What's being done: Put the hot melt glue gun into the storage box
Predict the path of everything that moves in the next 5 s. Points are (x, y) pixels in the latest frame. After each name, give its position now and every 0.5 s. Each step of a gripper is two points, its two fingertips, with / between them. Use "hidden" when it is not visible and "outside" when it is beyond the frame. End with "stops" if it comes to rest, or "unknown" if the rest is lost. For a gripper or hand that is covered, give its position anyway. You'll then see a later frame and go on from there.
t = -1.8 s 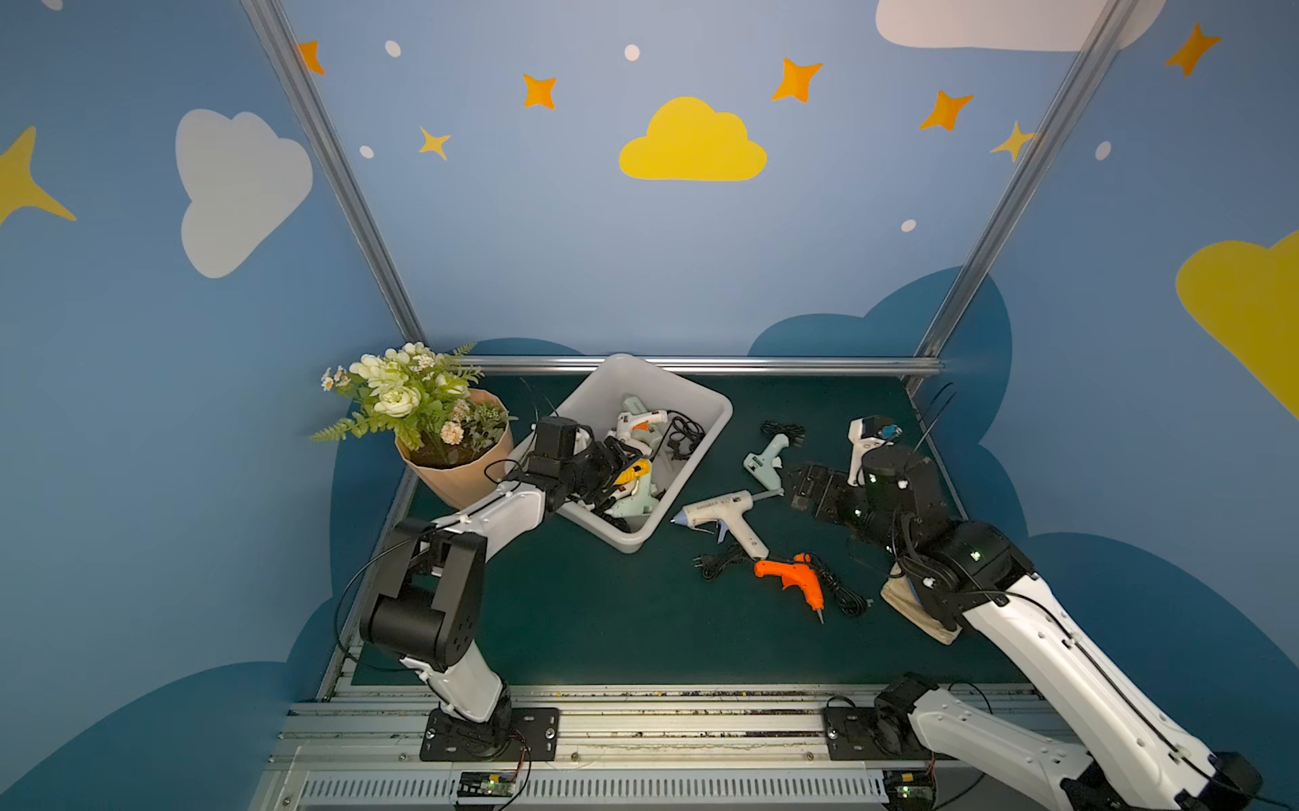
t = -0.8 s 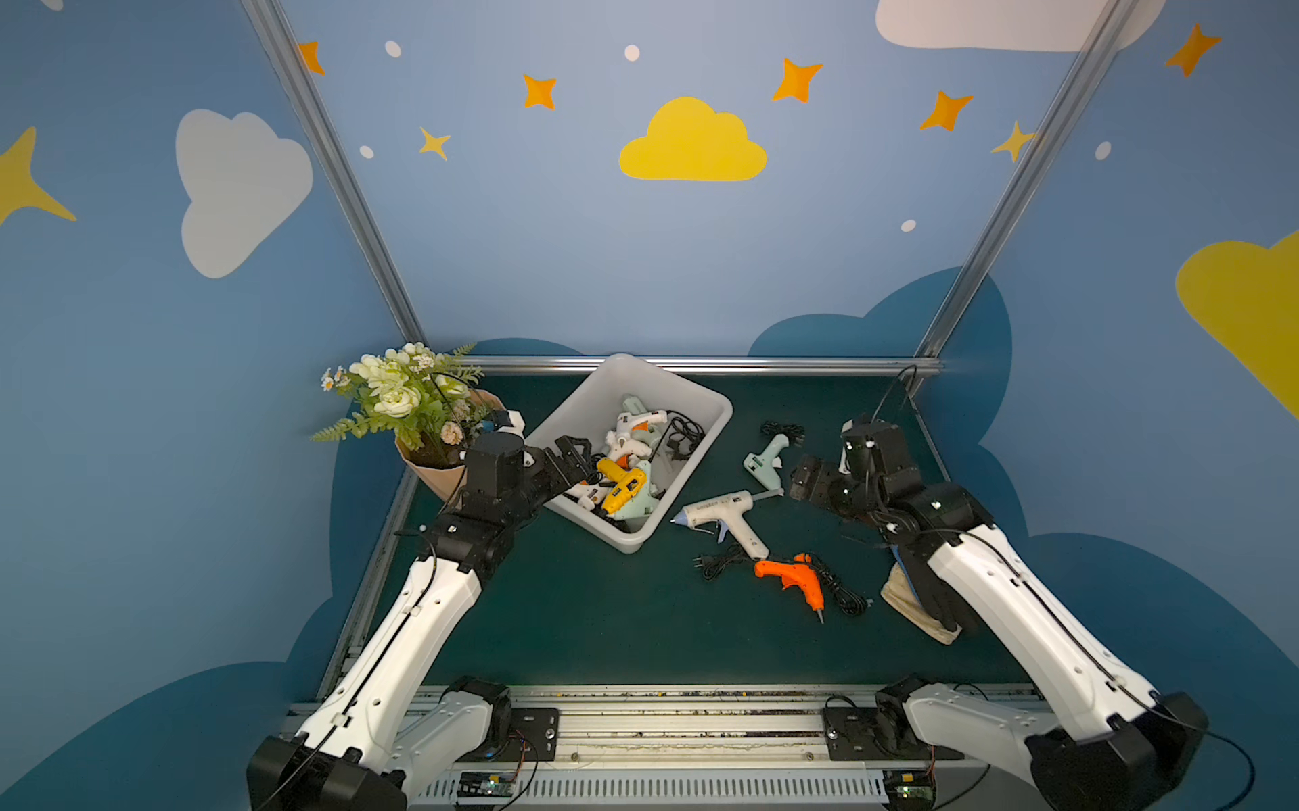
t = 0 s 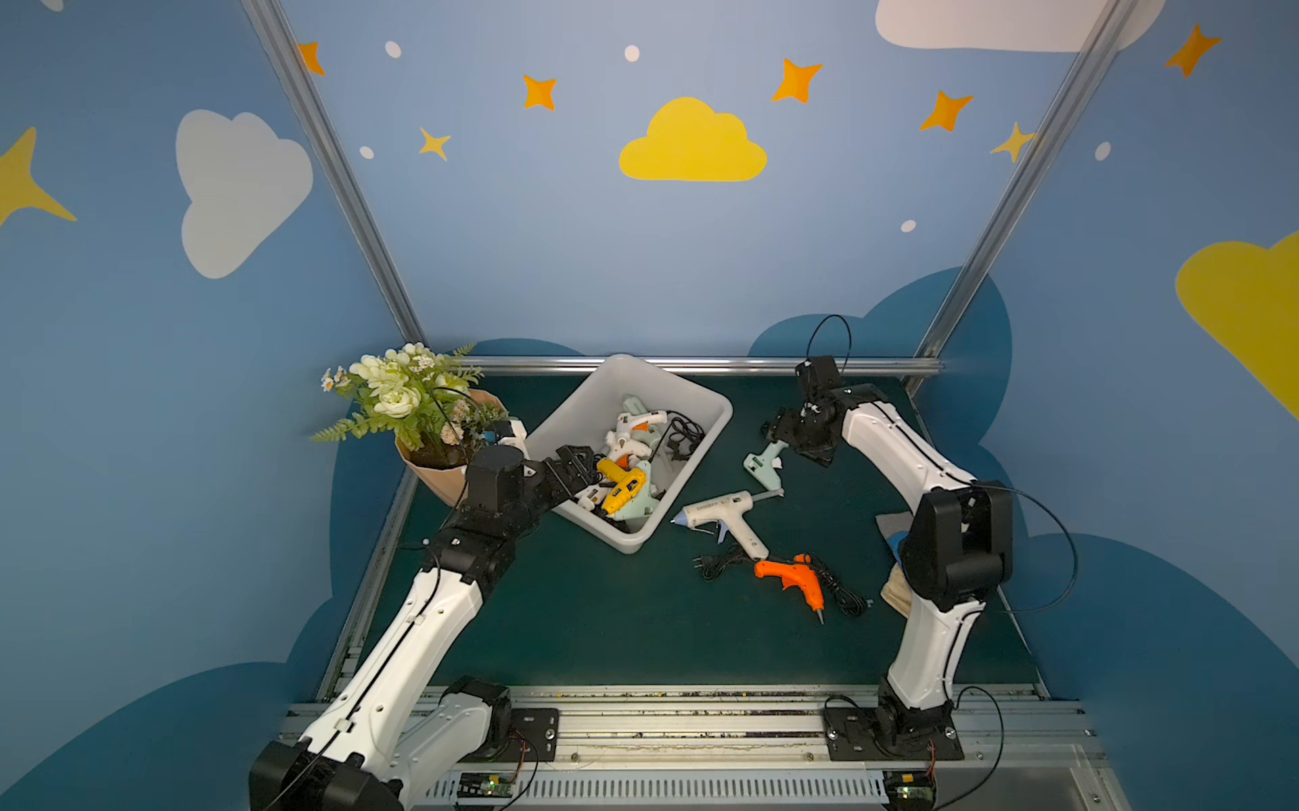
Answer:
mint green glue gun: (767, 462) (767, 462) (768, 463) (775, 469) (783, 470) (778, 463) (762, 468) (747, 473) (725, 467) (668, 445) (614, 436)
robot's left gripper: (551, 473)/(590, 451) (553, 475)/(591, 453) (553, 476)/(592, 454) (553, 475)/(592, 455) (587, 461)/(631, 452) (676, 466)/(713, 471) (718, 476)/(744, 480) (734, 478)/(753, 481) (738, 478)/(744, 479) (661, 455)/(668, 453) (611, 449)/(617, 446)
robot's right gripper: (773, 437)/(807, 453) (768, 446)/(795, 461) (764, 443)/(788, 457) (773, 445)/(782, 451) (784, 440)/(794, 446) (778, 431)/(787, 438) (760, 439)/(767, 446) (742, 439)/(749, 446) (737, 442)/(745, 450) (743, 435)/(768, 453) (768, 445)/(800, 465)

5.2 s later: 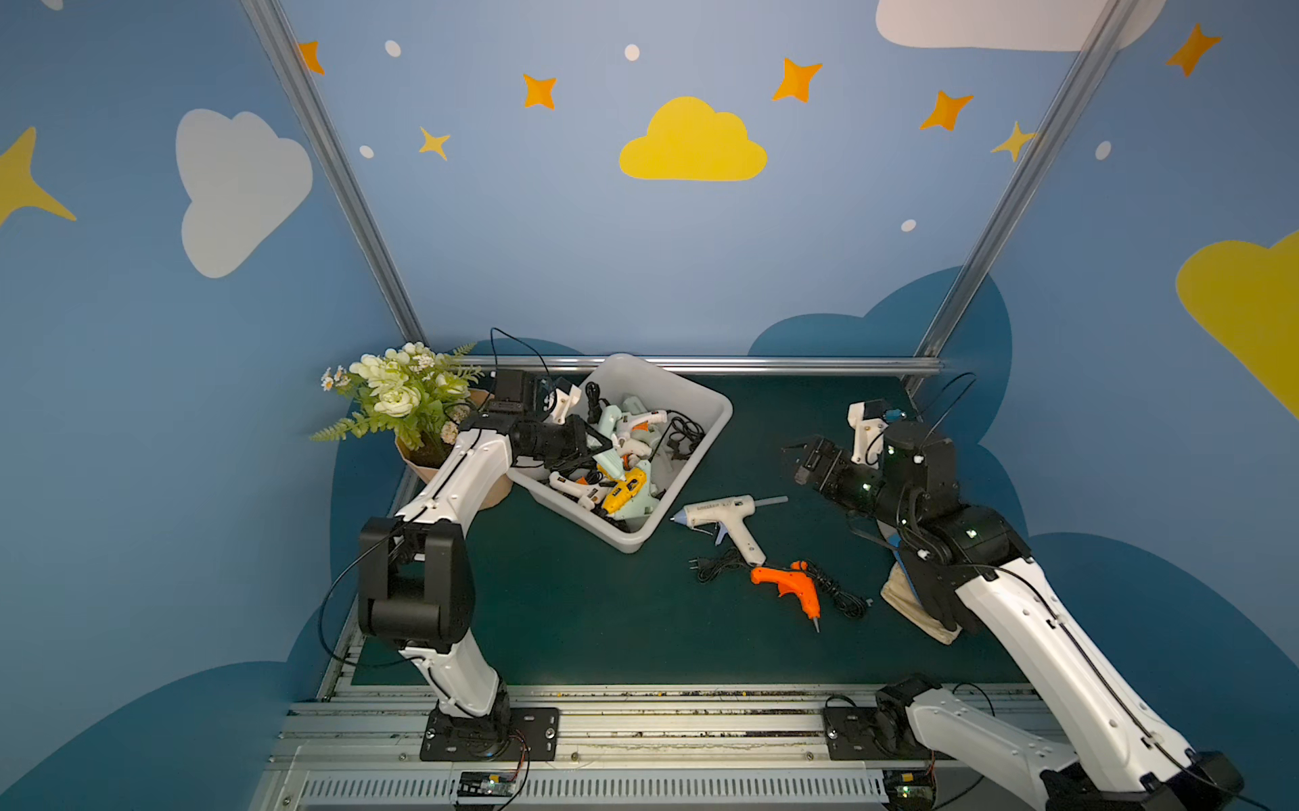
mint green glue gun: (605, 438) (605, 442) (585, 478) (582, 472) stops
orange glue gun: (792, 586) (792, 586) (792, 586) (792, 586) (792, 586) (792, 586) (787, 584) (793, 556) (806, 522) (816, 492) (813, 487)
robot's left gripper: (604, 448)/(611, 445) (599, 449)/(606, 445) (576, 456)/(600, 449) (554, 444)/(603, 438) (570, 457)/(618, 449) (574, 452)/(621, 443) (574, 451)/(621, 442) (579, 452)/(625, 442) (650, 469)/(685, 470) (750, 502)/(768, 511) (773, 477)/(798, 487)
robot's right gripper: (778, 448)/(812, 468) (784, 453)/(820, 472) (777, 516)/(810, 529) (792, 580)/(821, 593) (808, 600)/(840, 615) (795, 601)/(823, 612) (793, 607)/(804, 610) (800, 578)/(814, 581) (808, 545)/(820, 548) (810, 518)/(822, 523) (803, 517)/(814, 523)

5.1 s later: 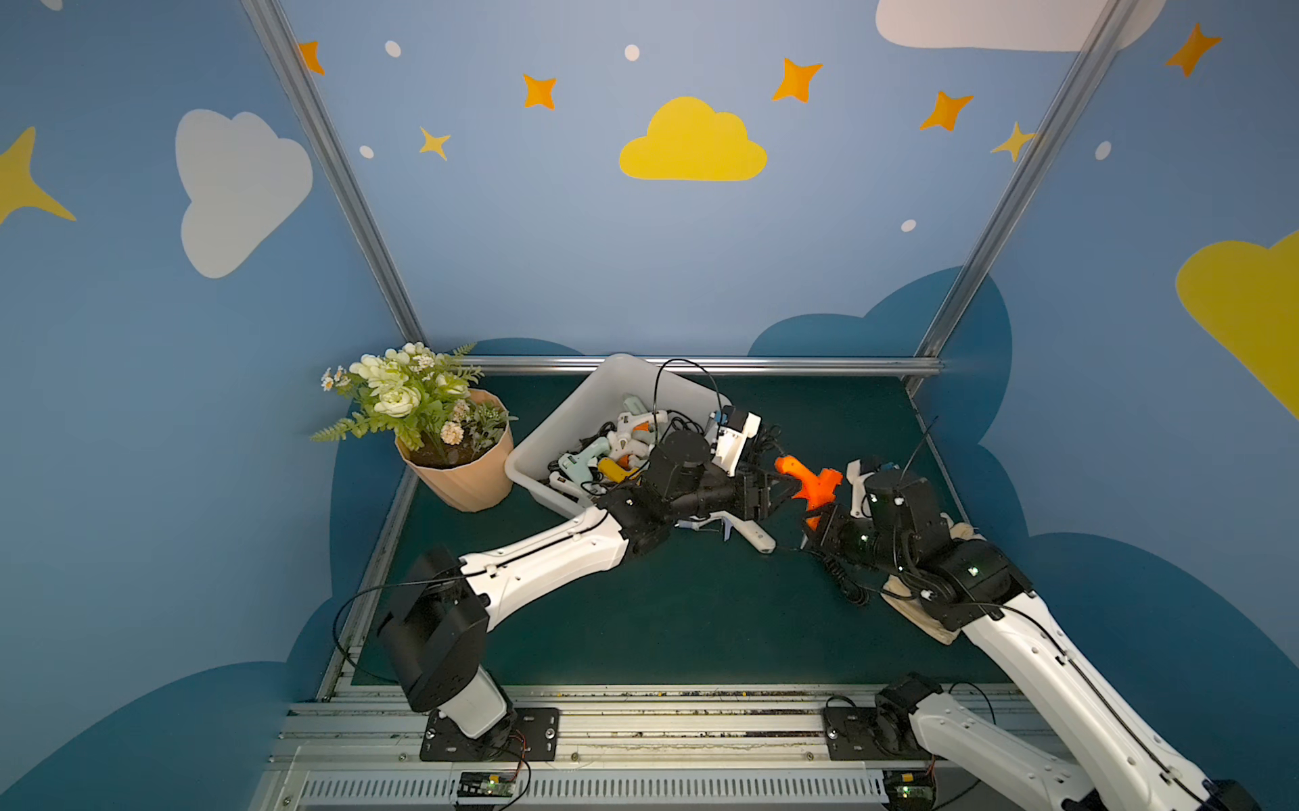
orange glue gun: (812, 487) (802, 487) (787, 483) (726, 445) (674, 415) (675, 426) stops
robot's left gripper: (775, 473)/(800, 483) (777, 453)/(791, 458) (766, 448)/(772, 449) (682, 402)/(689, 402) (645, 376)/(651, 375) (663, 400)/(670, 399) (666, 412)/(674, 411) (650, 413)/(673, 412) (630, 396)/(669, 392) (604, 437)/(644, 428) (550, 460)/(594, 450)
robot's right gripper: (801, 518)/(812, 523) (791, 516)/(802, 521) (778, 511)/(801, 521) (781, 508)/(824, 526) (788, 509)/(832, 528) (790, 515)/(836, 533) (791, 516)/(836, 535) (787, 518)/(833, 536) (752, 525)/(797, 531) (736, 513)/(777, 513) (734, 529)/(769, 525)

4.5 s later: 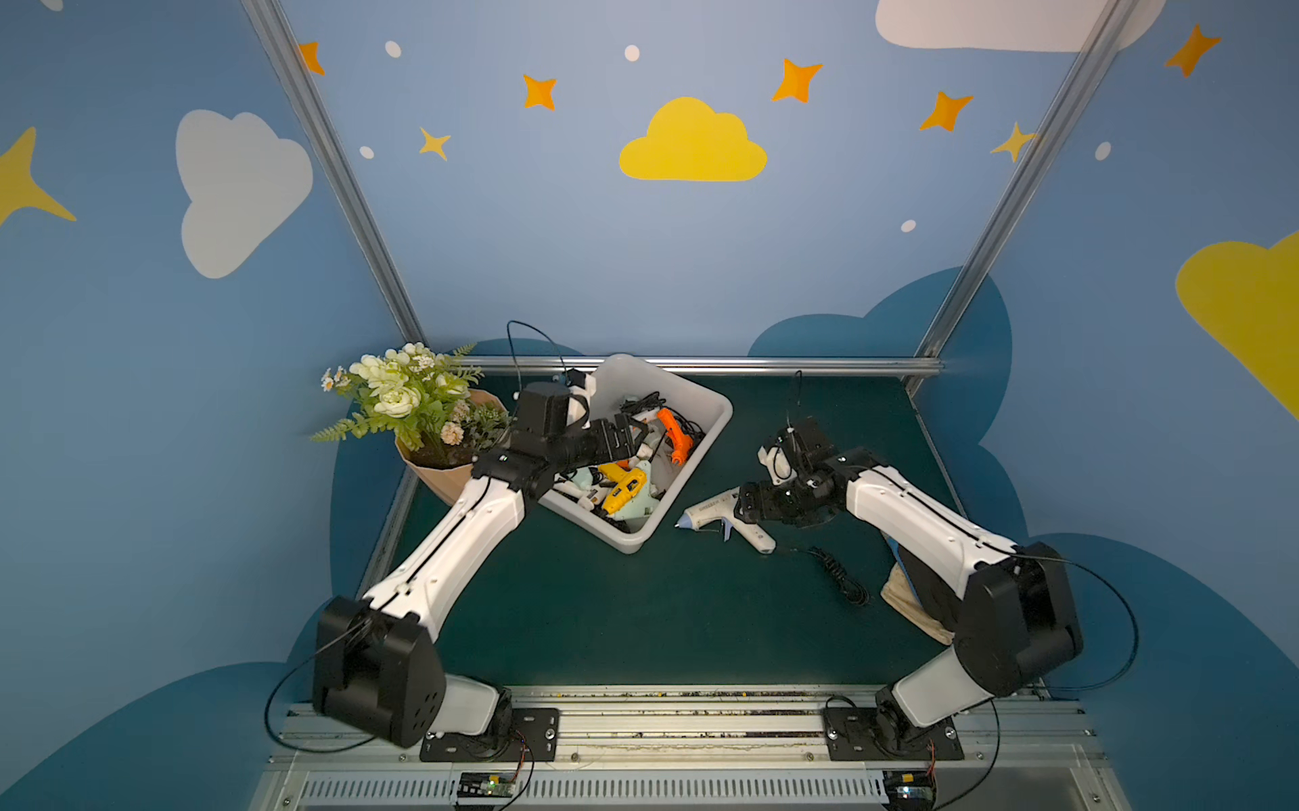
large white glue gun with blue tip: (729, 515) (729, 515) (729, 515) (741, 503) (749, 497) (758, 465) (757, 445) (749, 439) (739, 439) (730, 437) (725, 434)
robot's left gripper: (604, 437)/(644, 428) (550, 460)/(594, 450) (541, 459)/(586, 447) (544, 461)/(588, 449) (546, 459)/(591, 447) (579, 453)/(619, 446) (669, 464)/(704, 476) (712, 476)/(743, 490) (716, 461)/(739, 469) (719, 454)/(738, 459) (726, 455)/(738, 457)
robot's right gripper: (736, 513)/(777, 513) (734, 529)/(769, 525) (738, 539)/(769, 535) (749, 538)/(765, 536) (756, 532)/(773, 530) (763, 508)/(779, 507) (745, 492)/(758, 494) (733, 485)/(745, 486) (720, 496)/(732, 495) (710, 492)/(723, 491) (708, 491)/(721, 490)

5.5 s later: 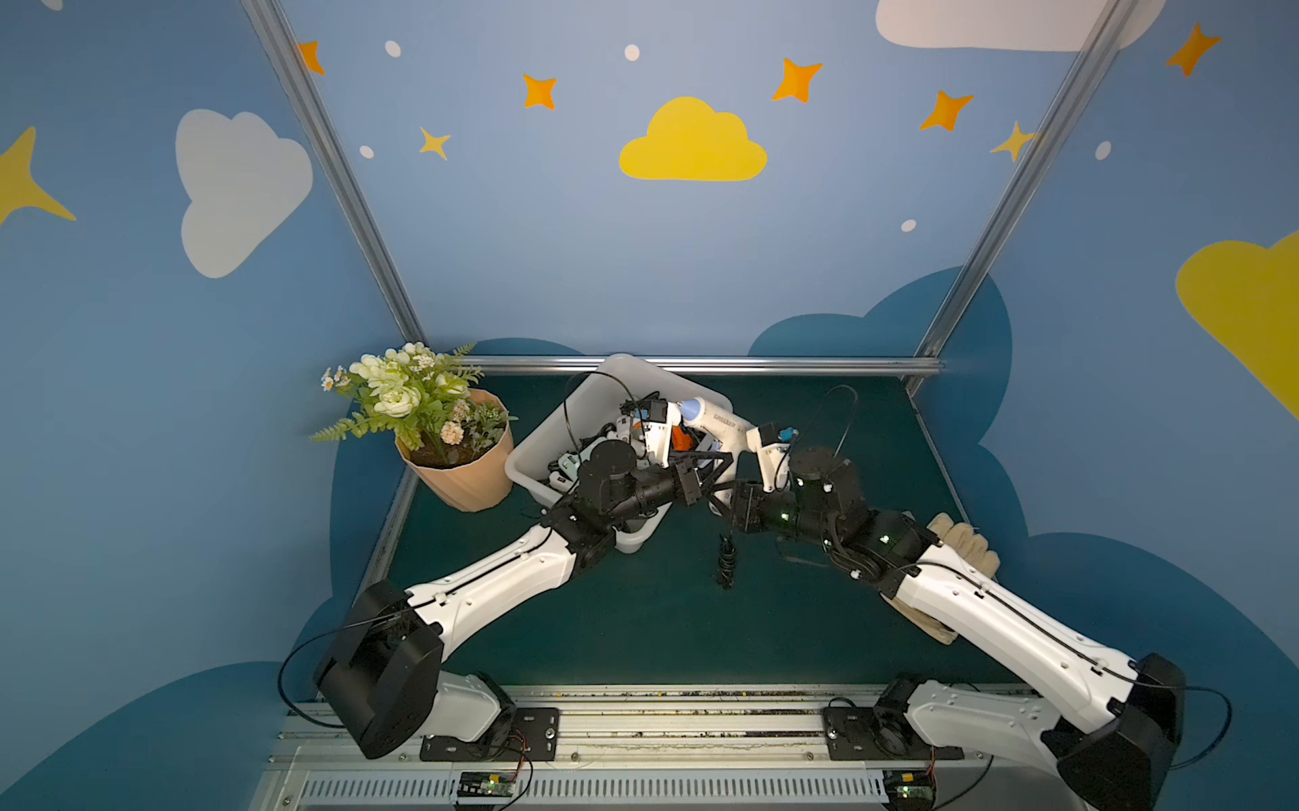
large white glue gun with blue tip: (721, 434) (682, 405) (625, 308) (635, 341) (654, 374) (656, 391) (656, 396) stops
robot's left gripper: (723, 455)/(728, 456) (683, 416)/(689, 415) (624, 325)/(629, 325) (632, 358)/(637, 356) (655, 389)/(661, 387) (659, 405)/(664, 402) (660, 411)/(666, 407) (641, 414)/(656, 403) (624, 401)/(639, 392) (627, 417)/(661, 409) (561, 455)/(610, 454)
robot's right gripper: (710, 489)/(724, 488) (716, 467)/(751, 464) (749, 480)/(792, 479) (755, 485)/(800, 487) (759, 488)/(803, 491) (760, 489)/(804, 492) (759, 490)/(803, 493) (757, 490)/(802, 494) (757, 491)/(801, 494) (770, 492)/(816, 497) (841, 507)/(891, 521)

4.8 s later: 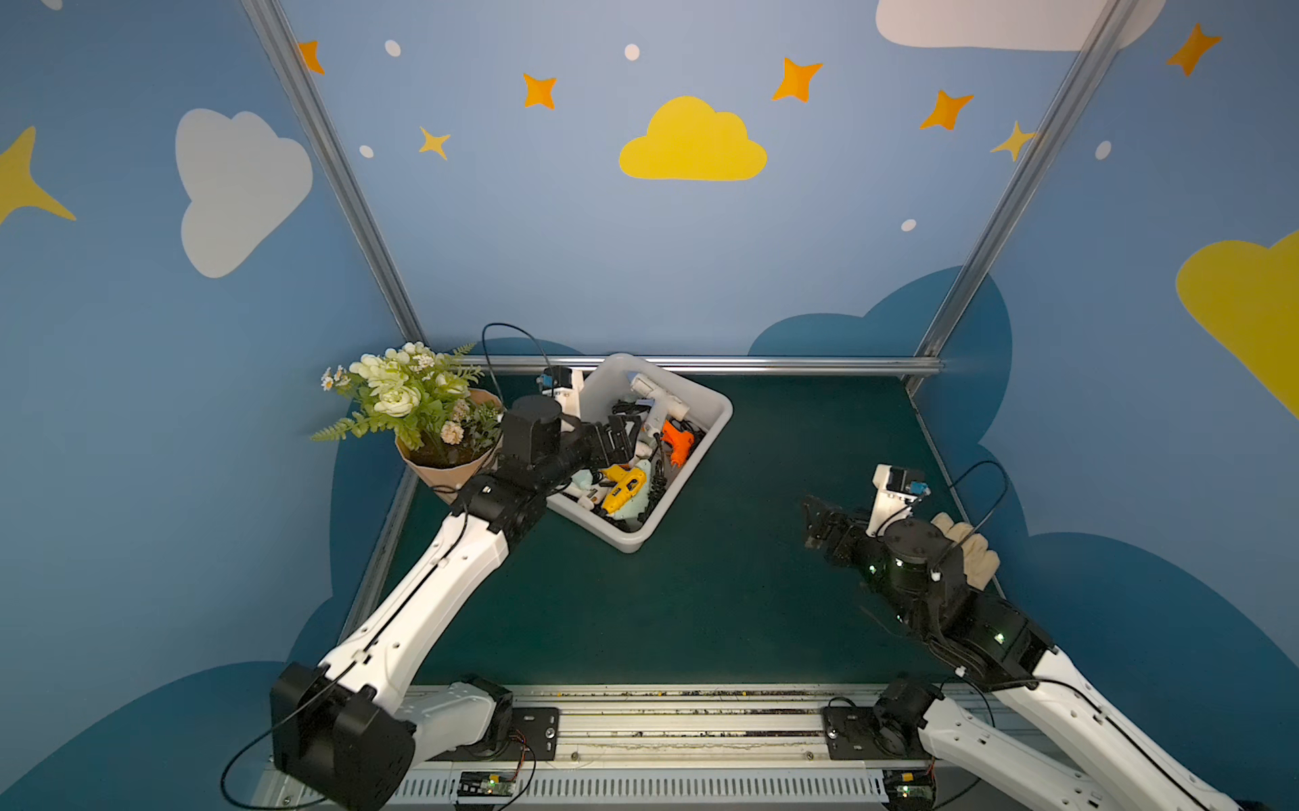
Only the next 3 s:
robot's left gripper: (590, 426)/(636, 422) (523, 499)/(576, 496) (479, 534)/(530, 517) (479, 518)/(530, 510) (498, 500)/(546, 501) stops
robot's right gripper: (808, 498)/(858, 508) (863, 520)/(918, 537) (838, 503)/(894, 518) (850, 496)/(902, 508) (845, 492)/(895, 503) (833, 494)/(883, 501) (826, 494)/(875, 495)

